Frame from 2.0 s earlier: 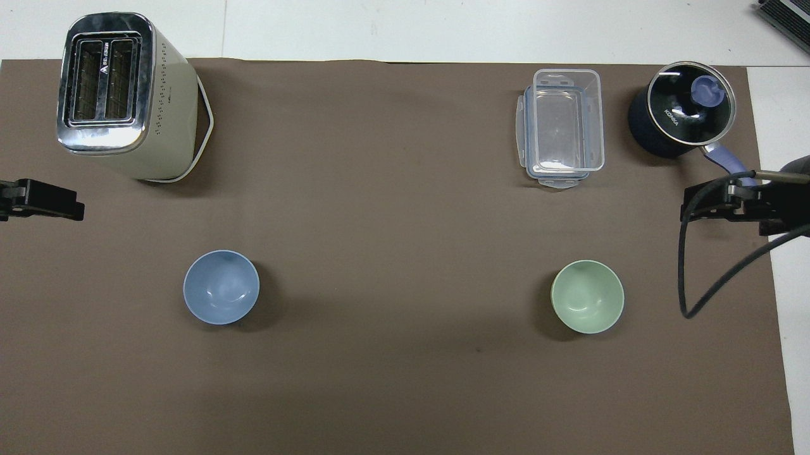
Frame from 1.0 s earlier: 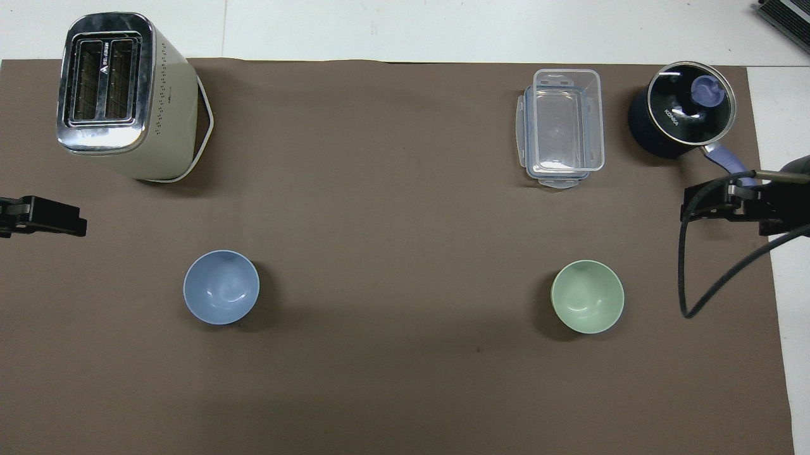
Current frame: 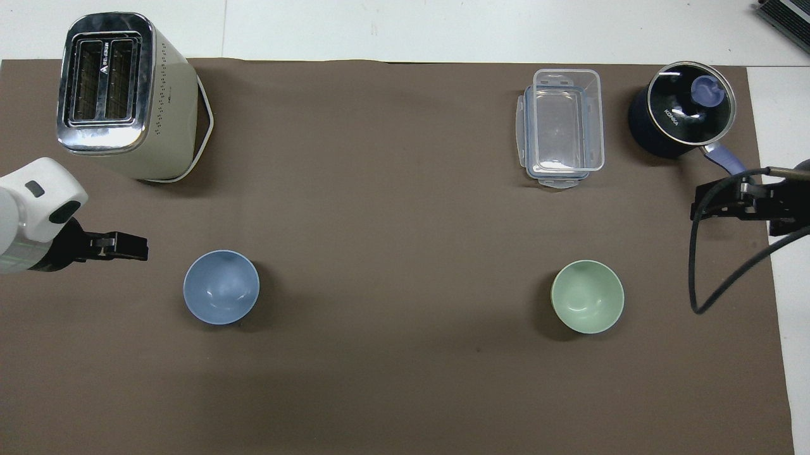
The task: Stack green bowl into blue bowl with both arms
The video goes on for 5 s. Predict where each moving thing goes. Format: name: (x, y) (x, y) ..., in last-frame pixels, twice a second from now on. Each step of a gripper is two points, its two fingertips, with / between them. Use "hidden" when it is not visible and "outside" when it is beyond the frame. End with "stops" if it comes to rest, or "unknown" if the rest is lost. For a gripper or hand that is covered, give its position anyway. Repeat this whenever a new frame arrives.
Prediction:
blue bowl: (221, 287) (221, 287) (221, 287) (221, 287) (224, 275) (218, 266) (236, 265) (266, 270) (307, 280) (365, 306) (385, 316)
robot's left gripper: (143, 253)/(86, 255) (174, 266)/(123, 268) (210, 284)/(165, 287) (208, 287)/(190, 289) (195, 277)/(193, 277) (180, 259)/(177, 259) (197, 262)/(195, 262) (264, 274)/(261, 274) (327, 298)/(324, 298) (362, 313)/(348, 315) (324, 263)/(280, 271)

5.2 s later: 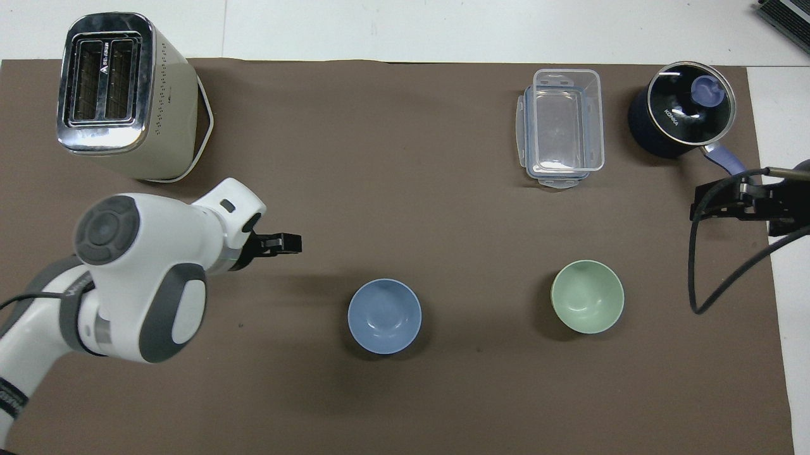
green bowl: (587, 297) (587, 297) (587, 297) (587, 297) (587, 297) (587, 297) (587, 297) (587, 297) (587, 297) (581, 296) (540, 300)
robot's left gripper: (294, 247)/(248, 252) (208, 217)/(157, 218) (137, 202)/(72, 200) (116, 200)/(49, 200) (117, 201)/(50, 201) (117, 202)/(50, 201) (112, 202)/(45, 203) (90, 206)/(23, 210) stops
robot's right gripper: (771, 226)/(697, 213) (772, 226)/(697, 213) (772, 227)/(701, 213) (745, 243)/(679, 233) (698, 261)/(644, 255) (659, 282)/(614, 279) (641, 293)/(600, 294) (633, 296)/(599, 298) (620, 293)/(608, 294) (613, 292)/(611, 292) (564, 293)/(562, 293)

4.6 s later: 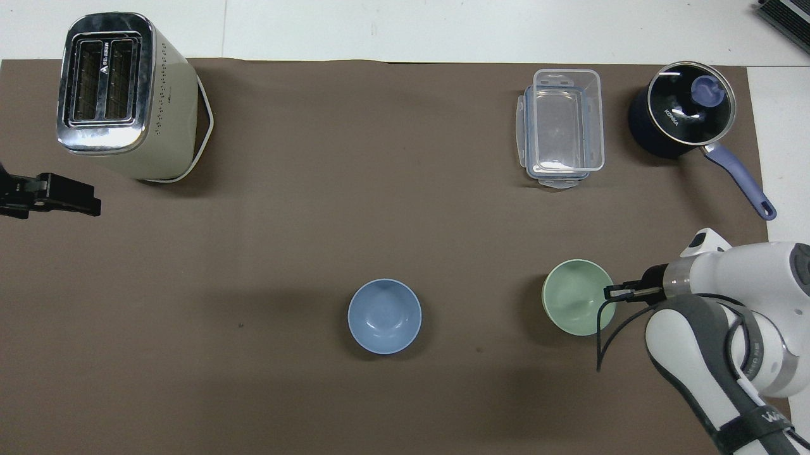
green bowl: (578, 297) (532, 300) (478, 304) (422, 311) (392, 317) (389, 317) stops
robot's right gripper: (611, 293)/(609, 293) (547, 296)/(545, 297) (491, 305)/(489, 305) (449, 314)/(447, 314) (433, 313)/(431, 313) (426, 315)/(424, 315) (425, 315)/(423, 315) (433, 315)/(411, 316) (451, 301)/(410, 301) (569, 270)/(515, 261) (726, 213)/(661, 195)

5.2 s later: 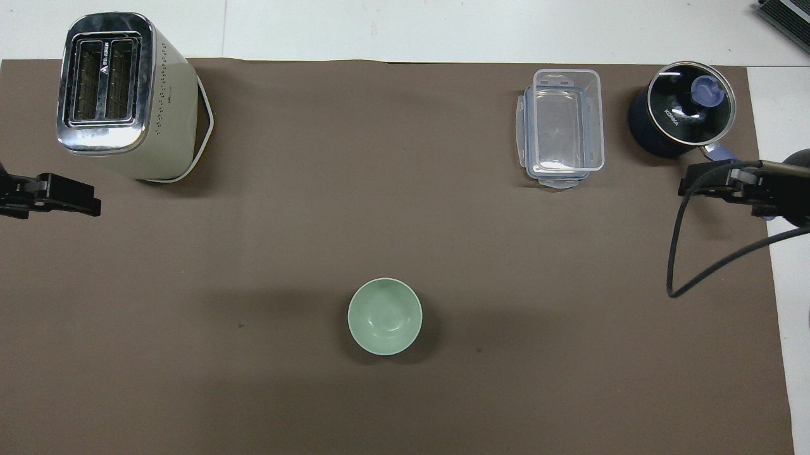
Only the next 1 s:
robot's right gripper: (758, 205)/(687, 187) (777, 195)/(701, 178) (765, 205)/(691, 189)

